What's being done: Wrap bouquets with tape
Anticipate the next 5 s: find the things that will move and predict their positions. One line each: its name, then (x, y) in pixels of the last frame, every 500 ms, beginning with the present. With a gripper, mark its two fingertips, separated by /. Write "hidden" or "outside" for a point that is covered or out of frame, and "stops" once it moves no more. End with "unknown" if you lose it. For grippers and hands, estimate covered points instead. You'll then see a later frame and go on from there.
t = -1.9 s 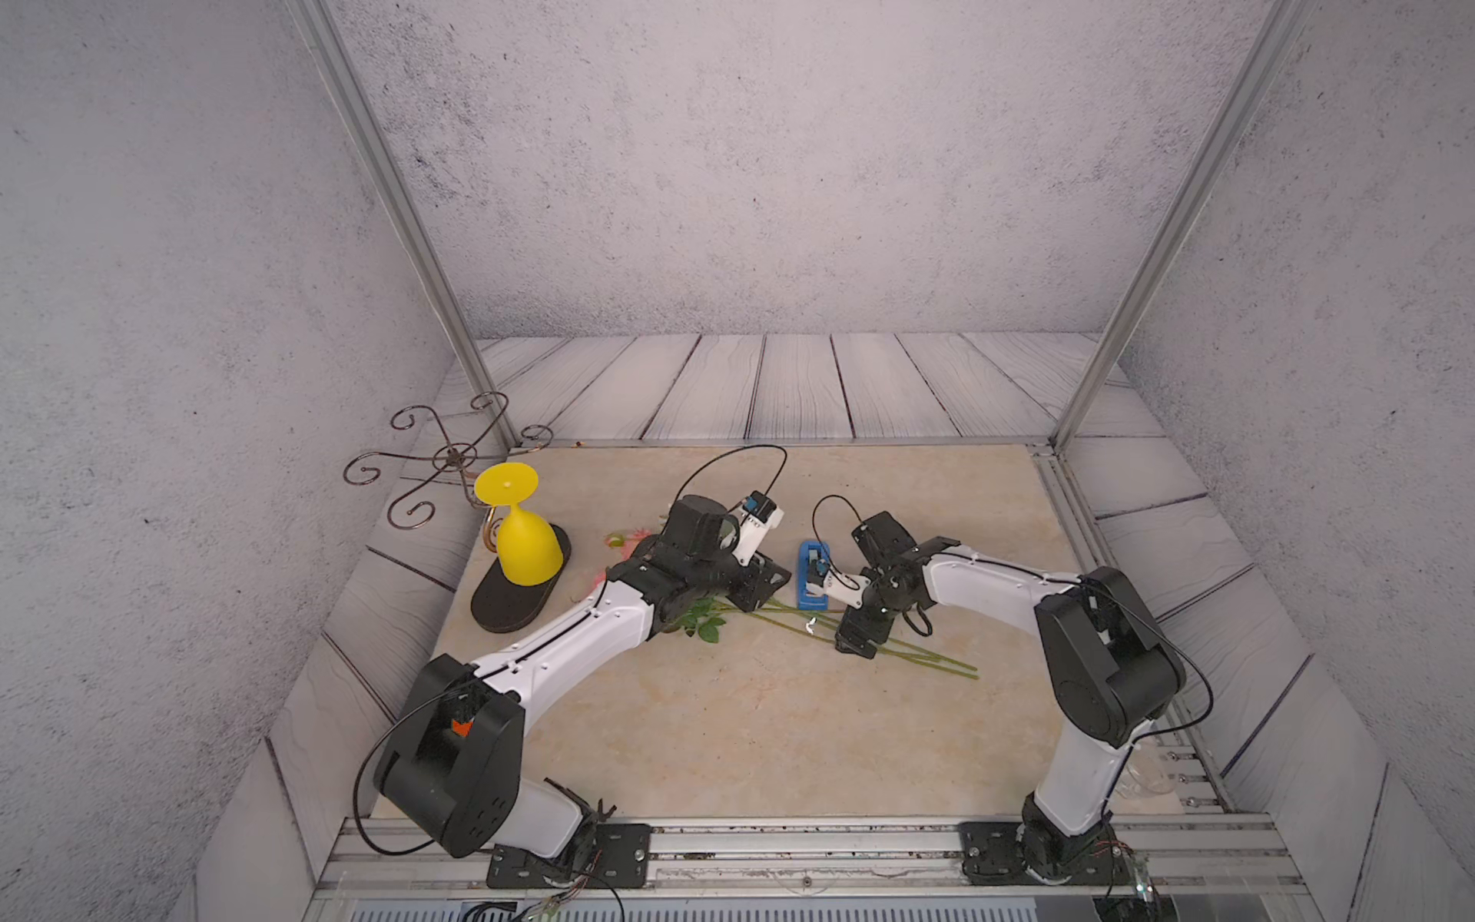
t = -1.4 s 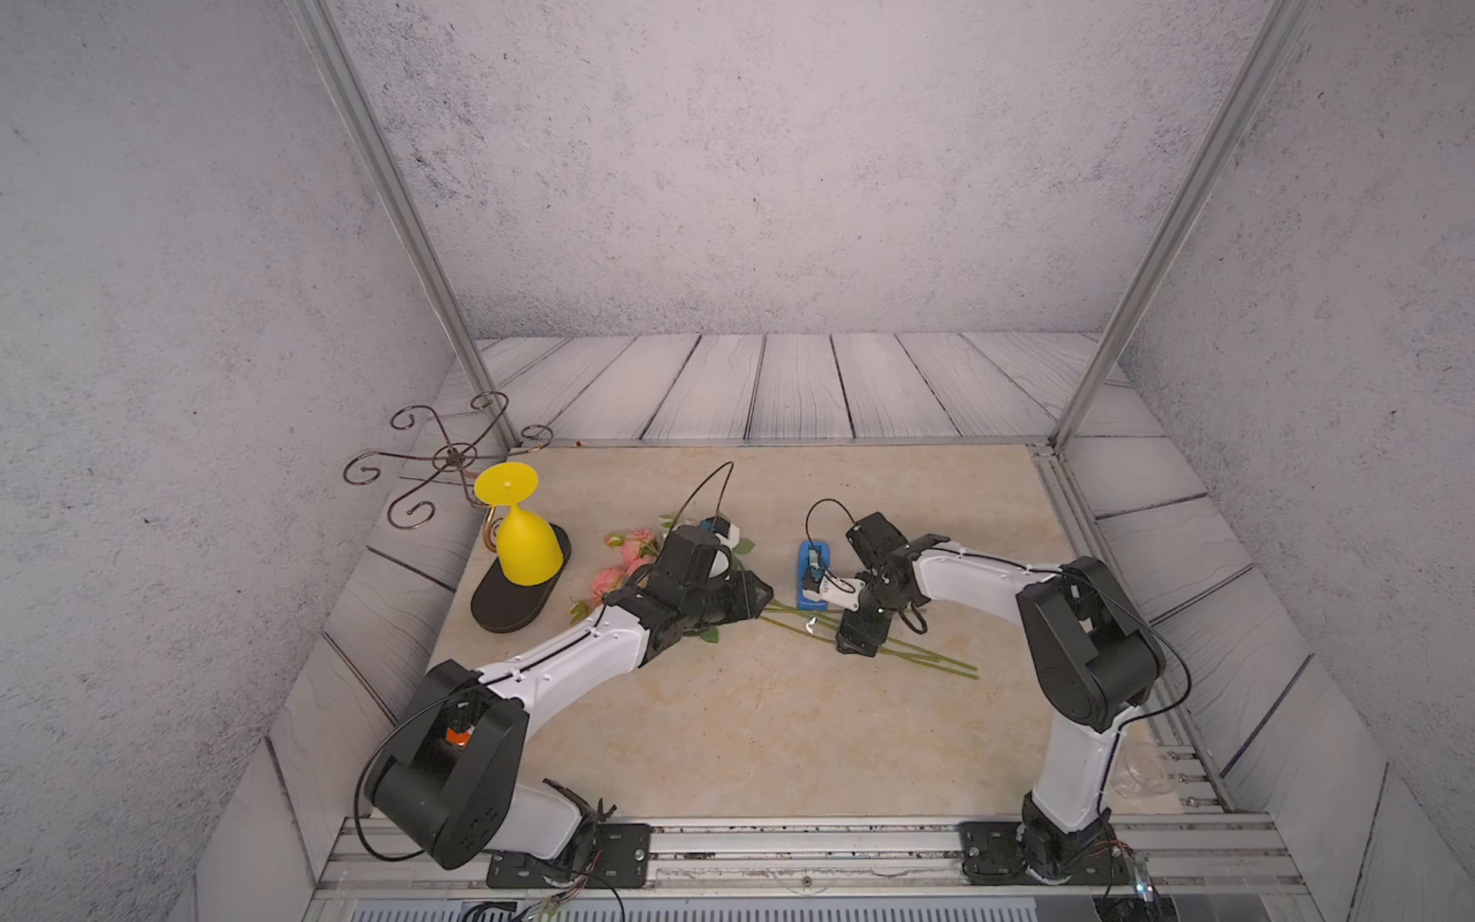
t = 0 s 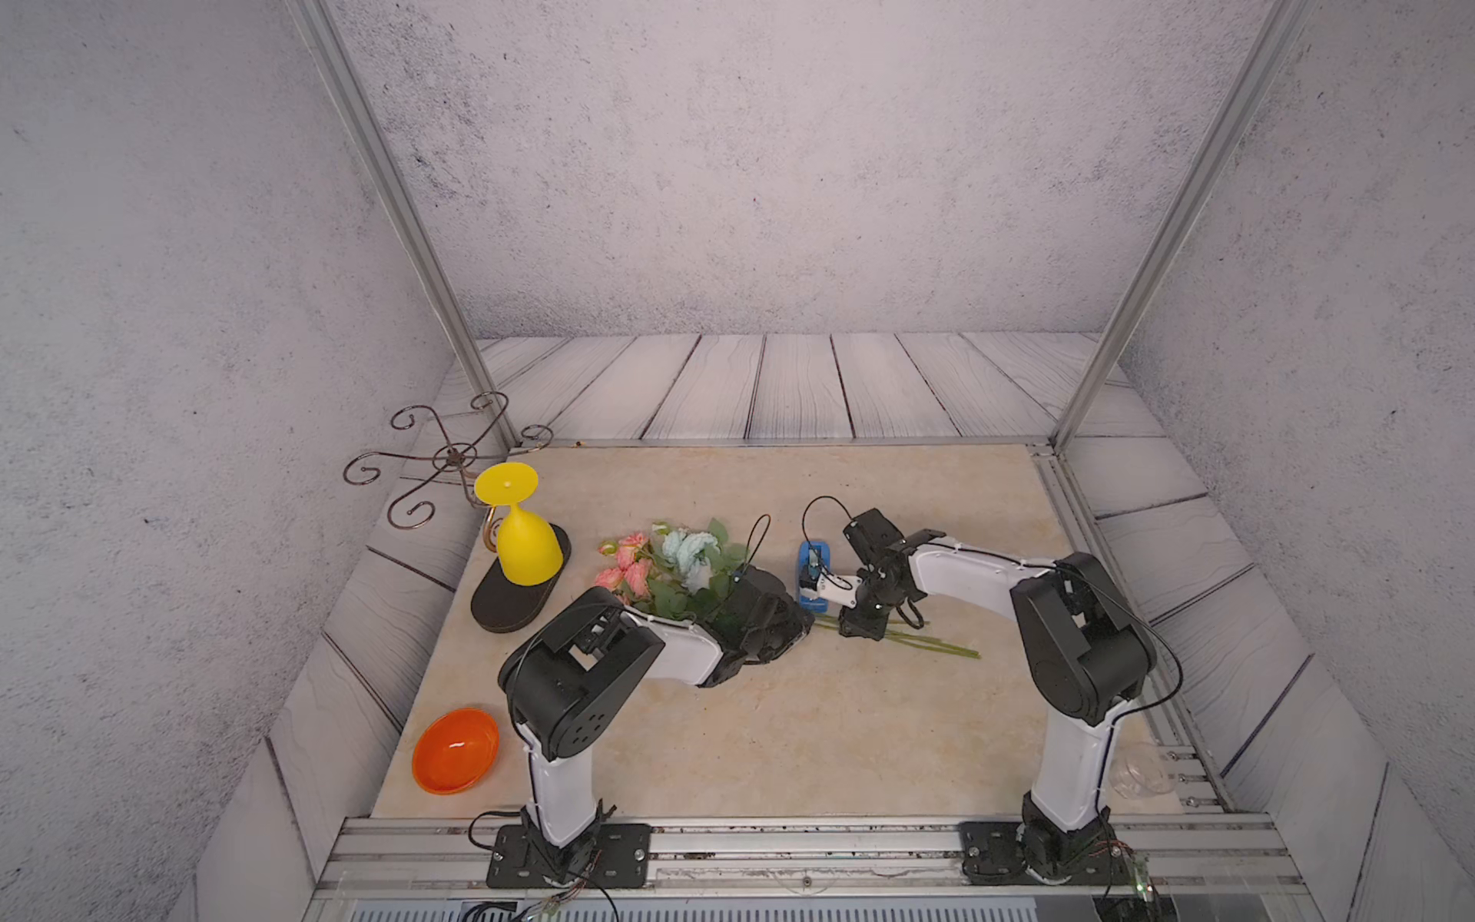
robot's left gripper: (806, 623)/(812, 618) (804, 615)/(809, 611) (815, 607)/(817, 604) (815, 621)/(817, 619) (816, 628)/(817, 628) (815, 626)/(816, 626) (802, 617)/(802, 617) (769, 604)/(771, 603) (763, 611)/(777, 594) (773, 610)/(788, 592) (776, 609)/(791, 587)

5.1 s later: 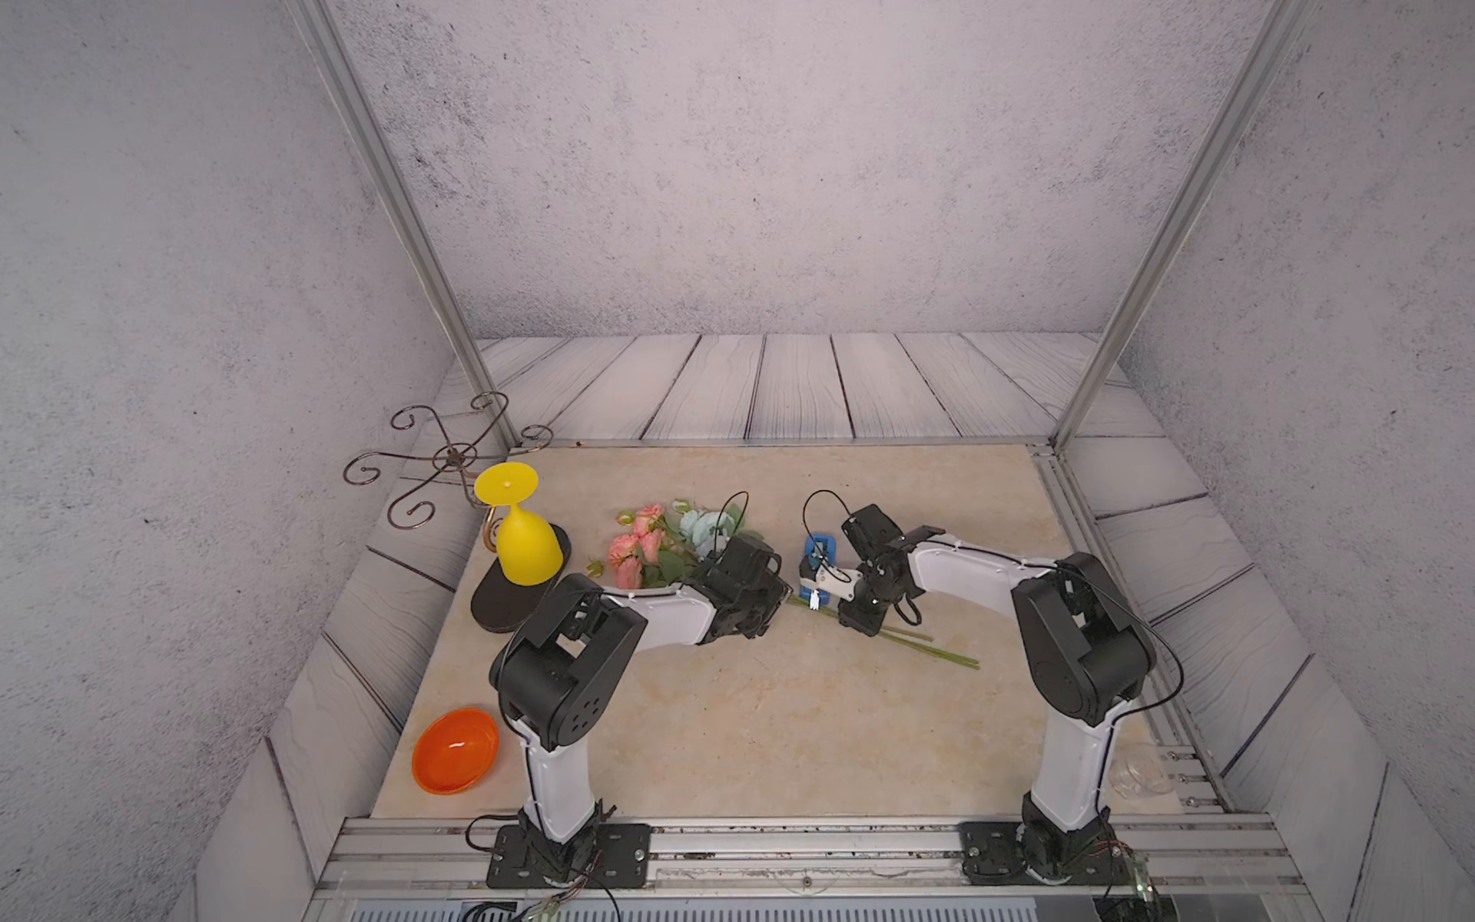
robot's right gripper: (843, 622)/(845, 618) (844, 623)/(845, 620) (842, 624)/(844, 621) (840, 626)/(841, 624) (837, 630)/(848, 613) (831, 637)/(847, 620) (824, 639)/(839, 624) (812, 638)/(829, 625) (807, 624)/(820, 617) stops

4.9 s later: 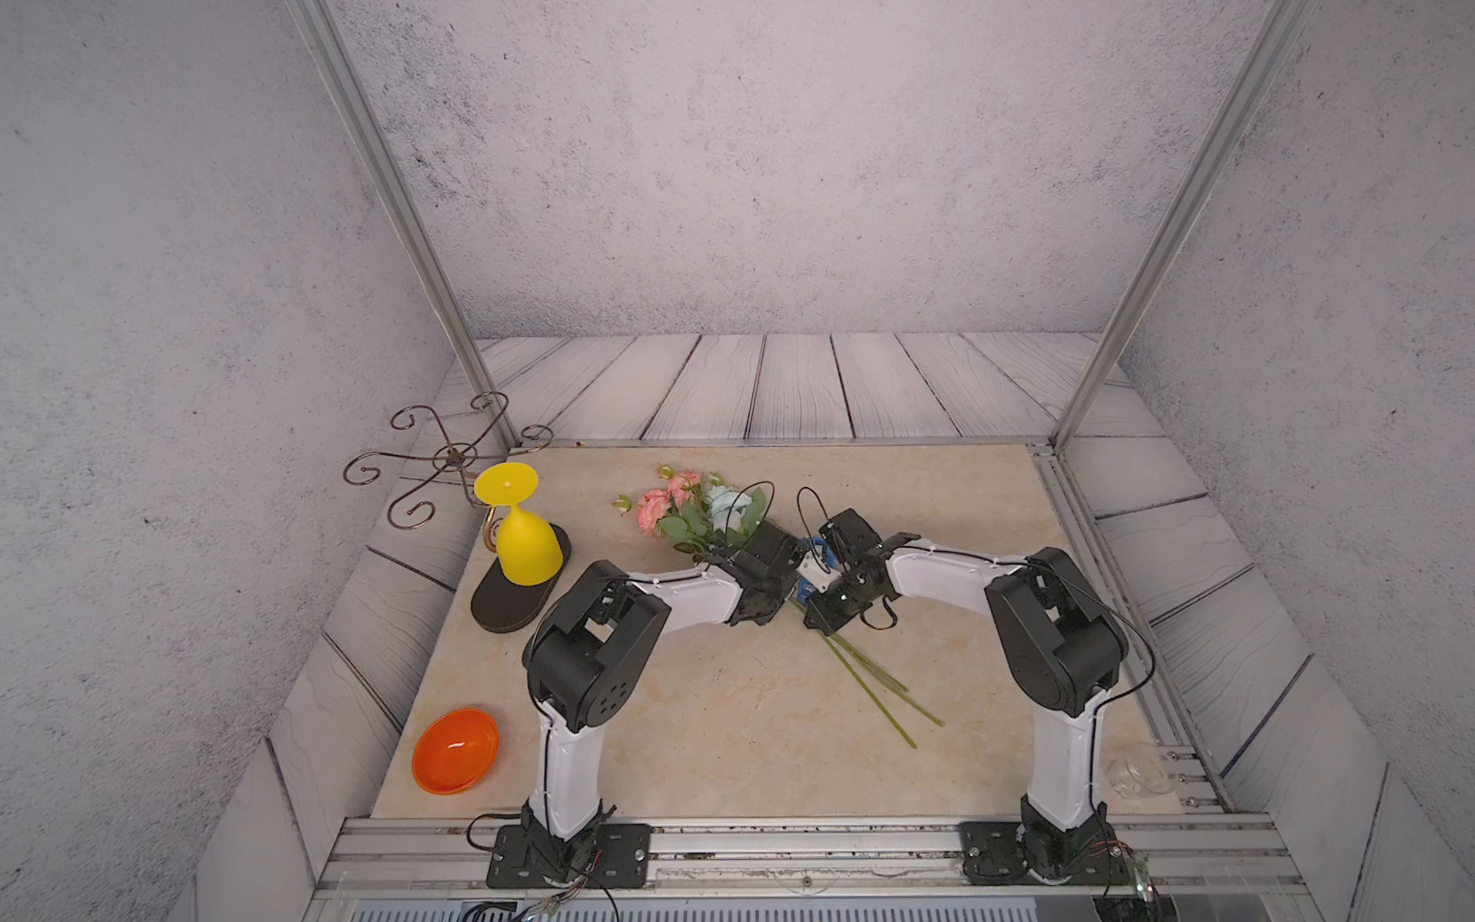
artificial flower bouquet: (742, 565) (758, 558) (756, 552) (749, 550) (749, 554) (750, 559) (754, 559) (762, 555) stops
robot's left gripper: (780, 591)/(783, 587) (768, 586)/(779, 568) (776, 613)/(795, 587) (790, 588)/(800, 569) (797, 582)/(802, 572) (801, 579)/(802, 576) (800, 580)/(802, 577) (804, 579)/(805, 576) (806, 575)/(808, 572) stops
robot's right gripper: (809, 623)/(811, 621) (819, 619)/(821, 617) (820, 611)/(821, 610) (821, 601)/(822, 599) (822, 604)/(823, 602) (823, 606)/(824, 605) (827, 620)/(840, 609) (839, 601)/(868, 587) (823, 614)/(847, 611) (818, 611)/(832, 612) (818, 615)/(819, 614)

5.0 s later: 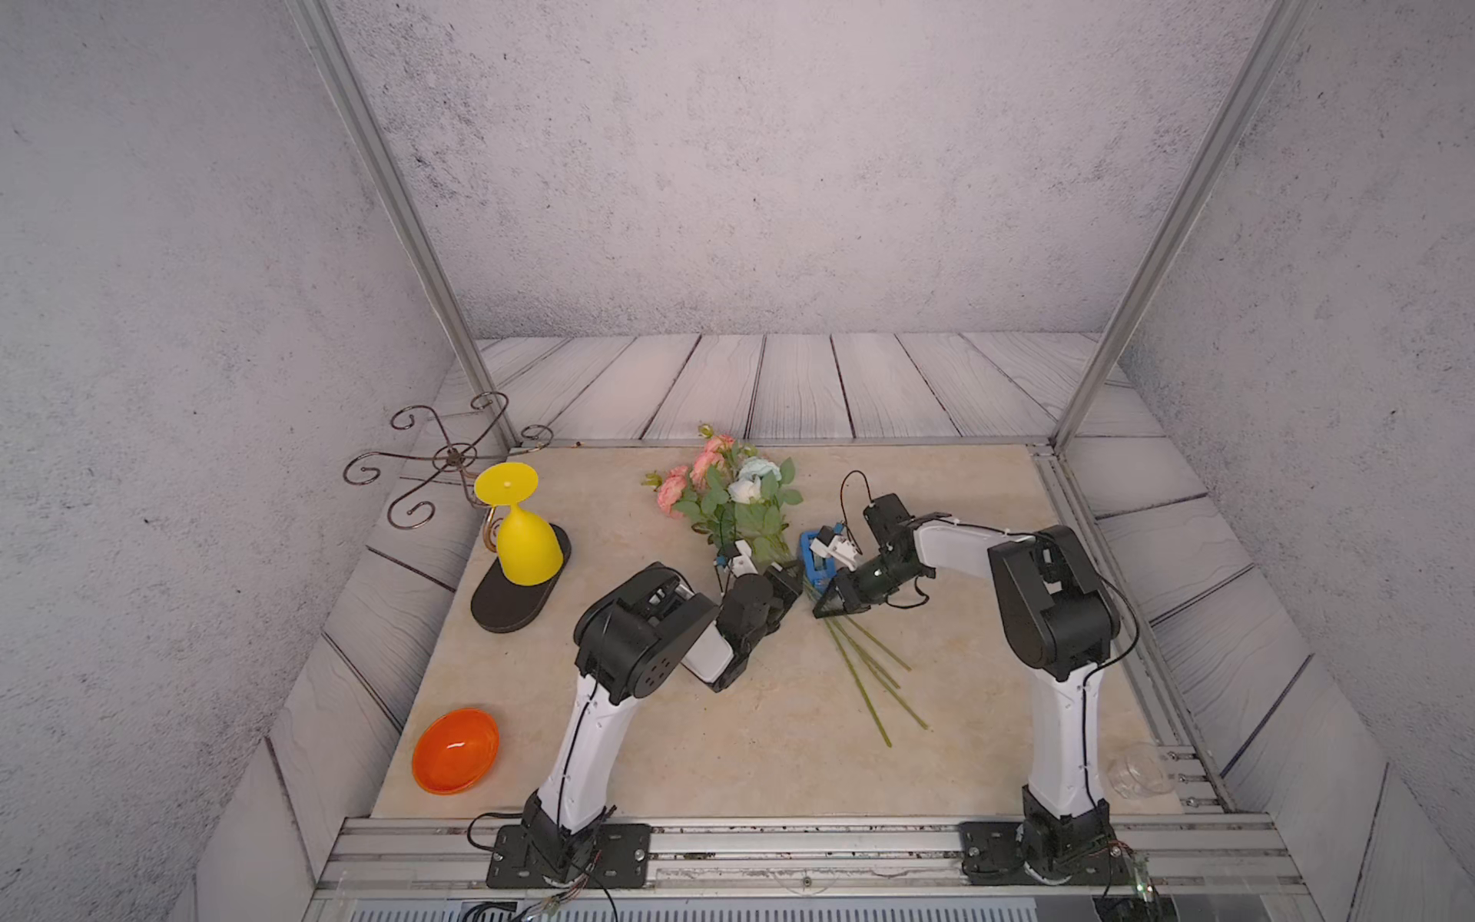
robot's right gripper: (817, 613)/(819, 613) (822, 616)/(823, 616) (847, 603)/(849, 603) (831, 585)/(833, 584) (827, 599)/(828, 598) (819, 606)/(820, 605) (843, 616)/(863, 608) (831, 520)/(850, 516) (818, 539)/(840, 537) (807, 531)/(836, 529) (795, 542)/(824, 536)

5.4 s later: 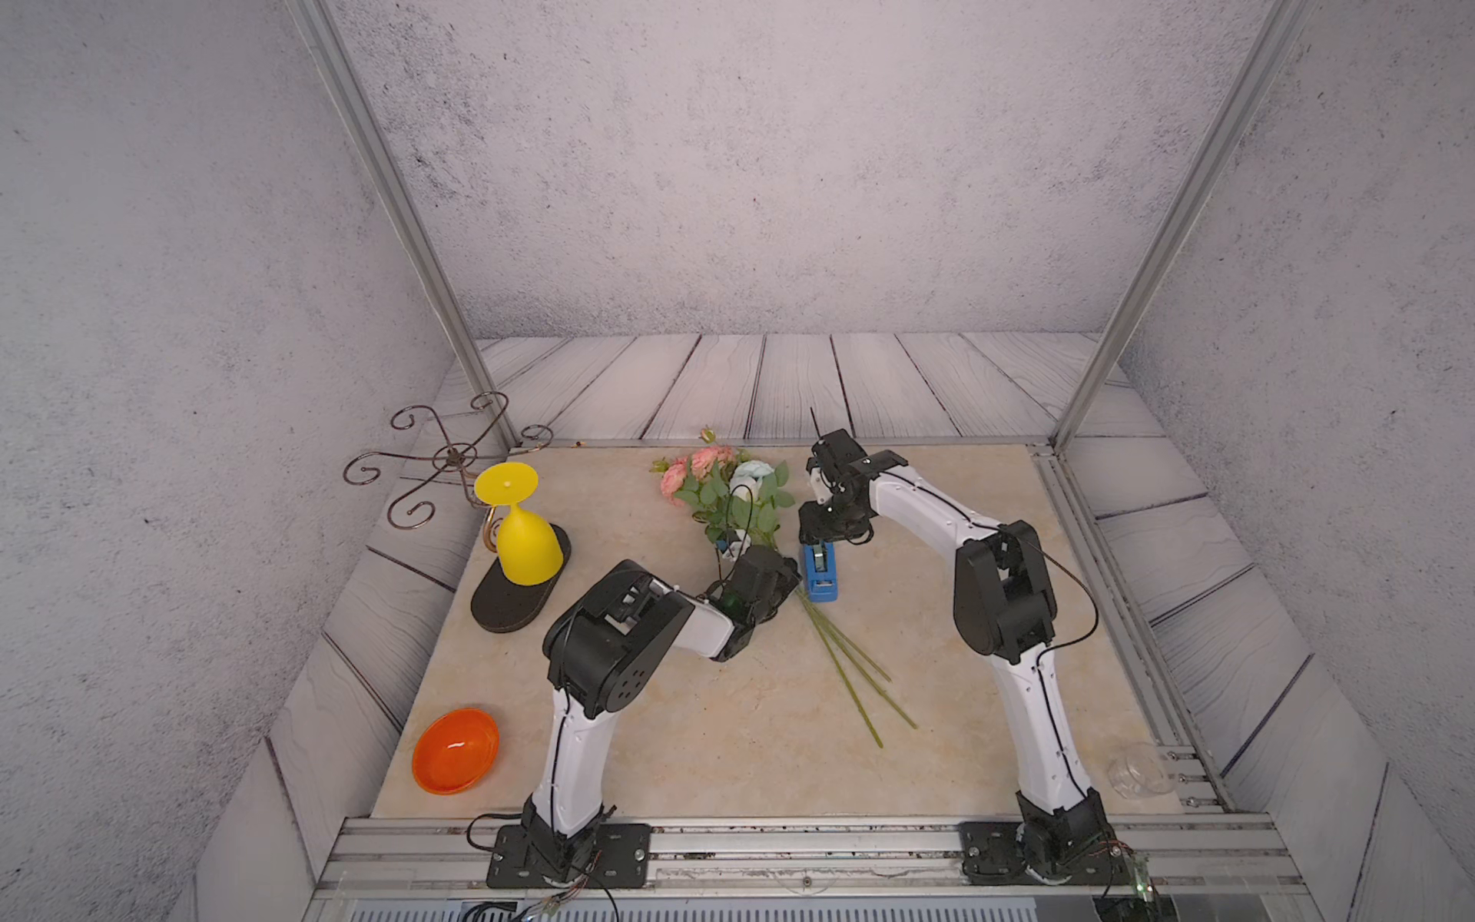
artificial flower bouquet: (765, 539) (768, 538) (782, 539) (789, 537) (797, 523) (804, 505) (802, 511) (811, 523) (829, 528) (832, 518) (834, 509)
blue tape dispenser: (818, 567) (838, 570) (853, 578) stops
robot's left gripper: (791, 564)/(792, 562) (796, 556)/(797, 554) (809, 566)/(811, 564) (814, 559)/(816, 558) (818, 550)/(820, 549) (829, 541)/(830, 540) (830, 541)/(832, 540) (832, 548)/(839, 541) (840, 557)/(855, 545) (855, 549)/(856, 548) (861, 537)/(863, 536)
robot's right gripper: (805, 539)/(831, 535) (832, 541)/(864, 541) (853, 548)/(882, 551) (865, 531)/(905, 536) (869, 553)/(905, 562) (829, 599)/(853, 605) (831, 604)/(834, 605) (845, 606)/(847, 606) (863, 614)/(865, 613) (848, 615)/(865, 607) (859, 606)/(884, 604)

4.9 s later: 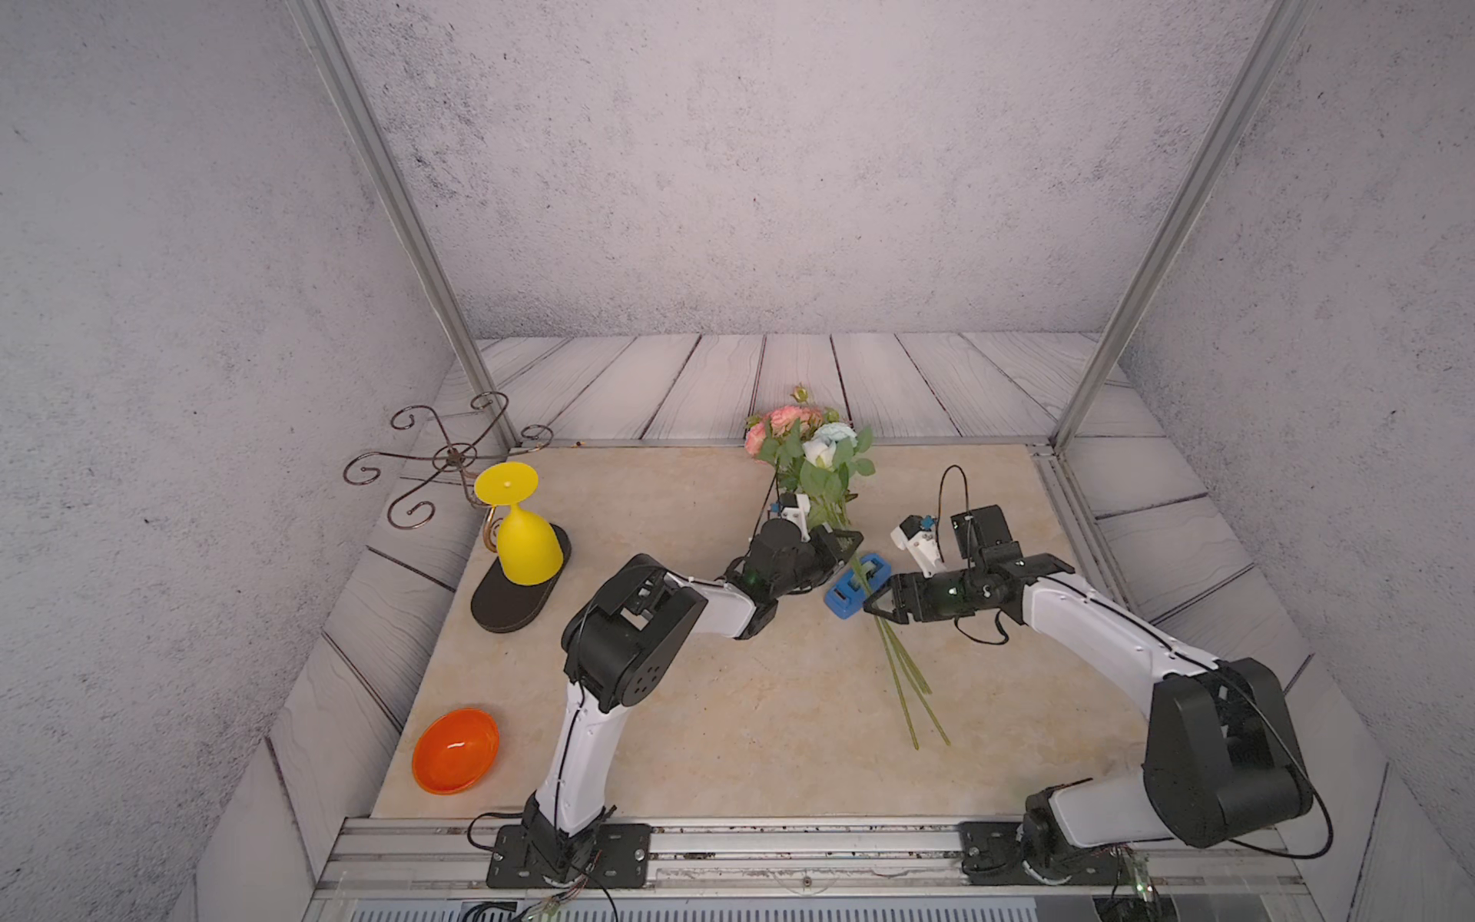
robot's right gripper: (864, 607)/(891, 605) (848, 609)/(866, 611) (846, 603)/(846, 603) (863, 610)/(864, 610) (867, 615)/(869, 615) (857, 614)/(876, 608) (872, 589)/(904, 588) (860, 585)/(872, 589) (863, 591)/(867, 592) (862, 604)/(866, 606) (865, 611)/(867, 611)

